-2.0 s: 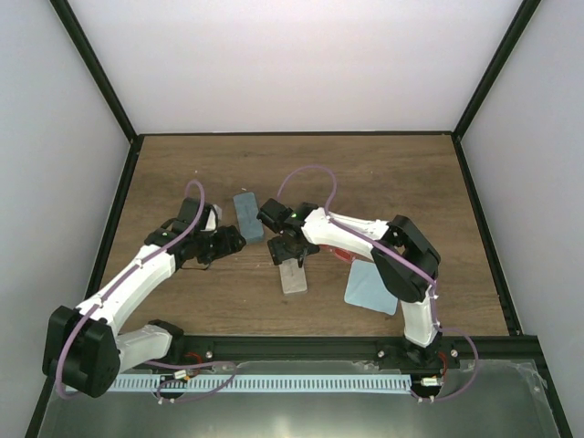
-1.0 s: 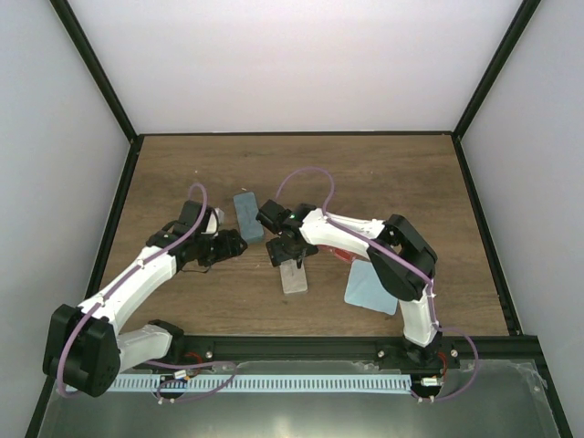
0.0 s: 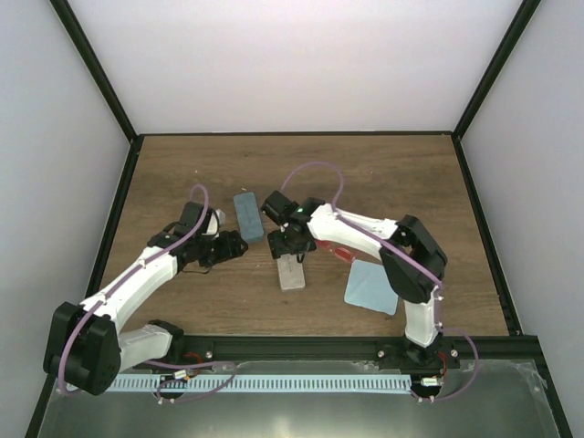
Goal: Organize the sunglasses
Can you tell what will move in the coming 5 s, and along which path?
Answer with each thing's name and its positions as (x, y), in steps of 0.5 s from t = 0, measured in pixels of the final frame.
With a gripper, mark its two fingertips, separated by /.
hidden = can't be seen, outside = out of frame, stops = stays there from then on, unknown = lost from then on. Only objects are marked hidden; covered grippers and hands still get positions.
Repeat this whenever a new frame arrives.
grey glasses case with green lining: (289, 265) (283, 247) (280, 236) (282, 237) (284, 237) (284, 237) (286, 238) (288, 235) (285, 233) (281, 232) (284, 245)
left gripper: (248, 244)/(245, 251) (258, 235)/(257, 241) (265, 229)/(264, 234) (266, 228)/(265, 232) (266, 227)/(265, 230) (270, 224)/(270, 227) (273, 224)/(273, 228) (273, 223)/(273, 226) (269, 228)/(270, 233) (266, 234)/(266, 241) (260, 239)/(262, 245)
right gripper: (276, 258)/(300, 261) (273, 236)/(284, 239) (273, 222)/(274, 226) (275, 222)/(276, 226) (277, 222)/(278, 226) (277, 223)/(278, 227) (278, 223)/(279, 227) (282, 217)/(283, 221) (280, 213)/(281, 218) (278, 210)/(279, 215) (280, 222)/(281, 227)

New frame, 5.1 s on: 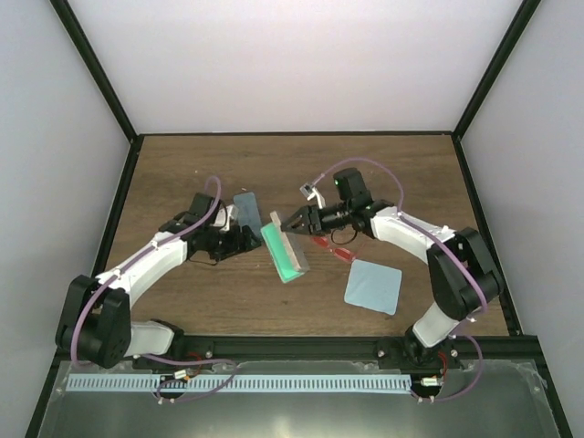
grey glasses case with green lining: (285, 248) (290, 272) (291, 272) (291, 270) (288, 262) (285, 253) (281, 245) (276, 237) stops
left gripper: (259, 240)/(261, 245) (259, 247)/(260, 253) (282, 245)/(280, 252) (280, 244)/(278, 253) (274, 243)/(271, 252) (265, 241)/(263, 253) (263, 237)/(261, 248) (262, 233)/(261, 242) (268, 224)/(267, 233) (275, 216)/(273, 225) (281, 208)/(279, 216)
right gripper: (281, 225)/(282, 231) (284, 249)/(286, 254) (284, 251)/(286, 255) (283, 244)/(285, 248) (306, 231)/(308, 238) (333, 217)/(335, 226) (353, 219)/(354, 228) (370, 225)/(372, 233) (367, 226)/(370, 234) (363, 227)/(367, 235) (359, 228)/(364, 236)

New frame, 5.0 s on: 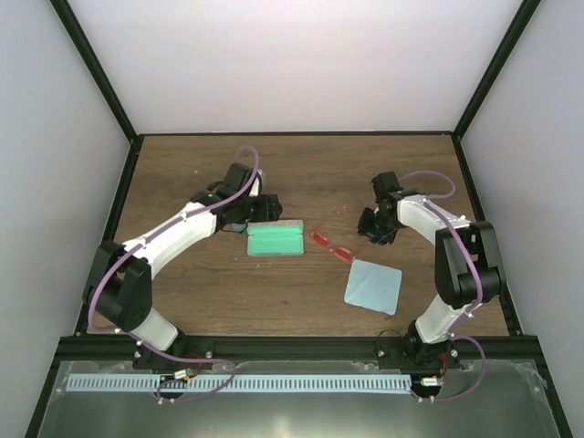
red sunglasses: (337, 242) (342, 235) (347, 229) (352, 225) stops
light blue cleaning cloth: (373, 287) (373, 287) (373, 287) (373, 287) (373, 287) (372, 285) (368, 283) (352, 275) stops
left gripper: (281, 208)/(279, 216) (284, 203)/(283, 211) (288, 198)/(286, 205) (302, 206)/(299, 213) (343, 237)/(339, 243) (369, 261)/(365, 266) (369, 269)/(363, 275) (349, 270)/(341, 277) (348, 261)/(340, 269) (330, 226)/(326, 238) (332, 218)/(328, 232)
right gripper: (359, 228)/(364, 236) (362, 224)/(369, 234) (365, 221)/(373, 232) (370, 216)/(379, 228) (379, 233)/(388, 246) (386, 251)/(395, 265) (389, 256)/(399, 271) (386, 254)/(396, 268) (378, 245)/(384, 256) (370, 267)/(380, 278) (367, 279)/(378, 290)

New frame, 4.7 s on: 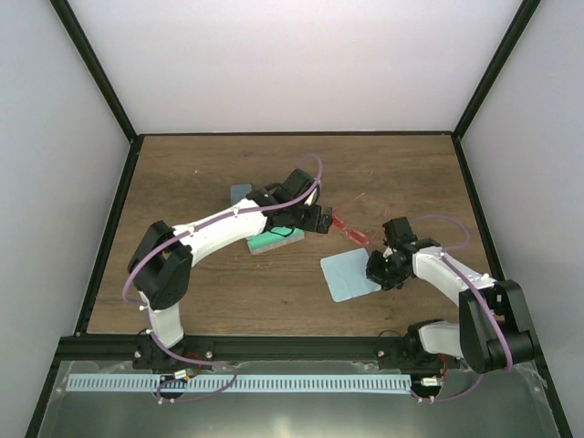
left gripper: (332, 218)/(328, 232) (332, 218)/(328, 232) (331, 240)/(327, 249) (330, 261)/(325, 267) stops
right gripper: (367, 273)/(380, 286) (367, 284)/(377, 294) (367, 257)/(375, 266) (368, 230)/(372, 238) (369, 232)/(374, 240) (370, 235)/(376, 243) (368, 240)/(376, 247) (366, 245)/(375, 252) (363, 250)/(374, 257) stops

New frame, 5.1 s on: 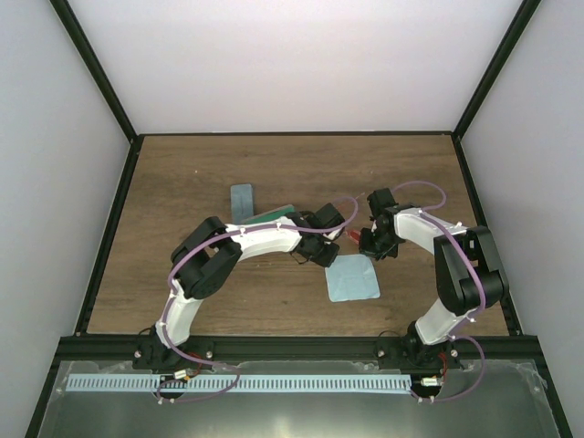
left gripper: (332, 263)/(328, 267) (332, 264)/(330, 266) (334, 263)/(331, 266) (334, 265)/(332, 268) (335, 267)/(332, 270) (335, 269)/(333, 272) (336, 271)/(333, 274) (336, 275)/(333, 278) (337, 279)/(333, 282) (335, 283)/(331, 286) (334, 284)/(329, 287)
right gripper: (361, 252)/(372, 258) (362, 252)/(370, 256) (363, 249)/(369, 252) (365, 252)/(371, 254) (367, 254)/(372, 256) (367, 255)/(373, 258) (368, 256)/(373, 259) (369, 262)/(374, 265) (369, 268)/(375, 272) stops

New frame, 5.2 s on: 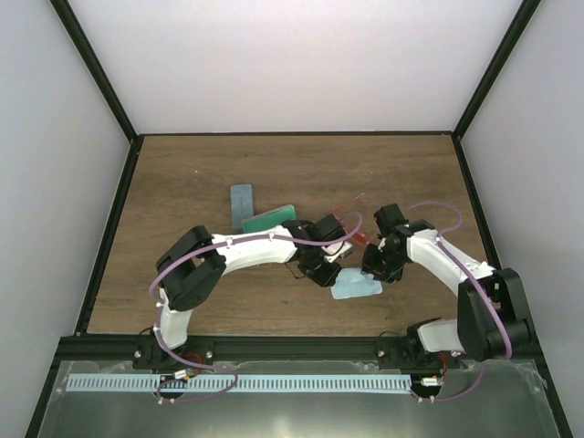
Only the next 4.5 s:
left gripper: (334, 283)/(328, 287) (331, 280)/(325, 285) (330, 278)/(323, 284) (330, 278)/(322, 284) (329, 278)/(321, 284) (329, 278)/(320, 284) stops
right gripper: (363, 271)/(374, 278) (365, 277)/(373, 290) (366, 278)/(372, 294) (367, 277)/(372, 292) (368, 277)/(372, 291) (368, 282)/(374, 291) (371, 271)/(379, 284) (373, 265)/(379, 278) (367, 275)/(367, 288) (367, 272)/(367, 287)

